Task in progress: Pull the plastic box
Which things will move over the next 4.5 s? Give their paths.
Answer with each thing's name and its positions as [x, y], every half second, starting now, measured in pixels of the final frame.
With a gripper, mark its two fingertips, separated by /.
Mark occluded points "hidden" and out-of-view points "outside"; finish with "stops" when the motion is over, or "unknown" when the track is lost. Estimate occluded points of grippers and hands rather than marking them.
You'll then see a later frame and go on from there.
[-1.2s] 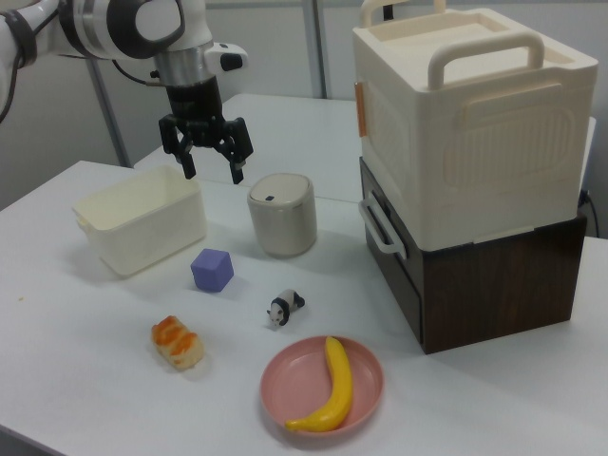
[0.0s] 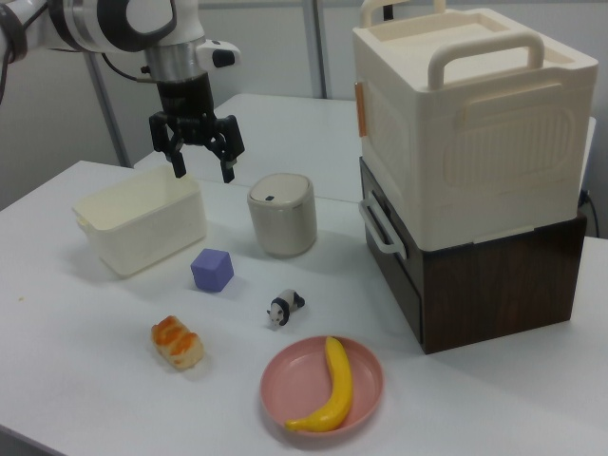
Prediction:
cream plastic box: [143, 220] [143, 220] [143, 220] [143, 220] [143, 220] [148, 221] [152, 222] [154, 225] stops
gripper: [229, 181]/[185, 177] [227, 183]/[182, 178] [205, 176]/[161, 170] [179, 164]/[138, 158] [167, 176]/[128, 184] [171, 202]/[133, 213] [185, 212]/[146, 228] [184, 213]/[144, 229] [184, 184]/[142, 194] [203, 177]/[161, 173]

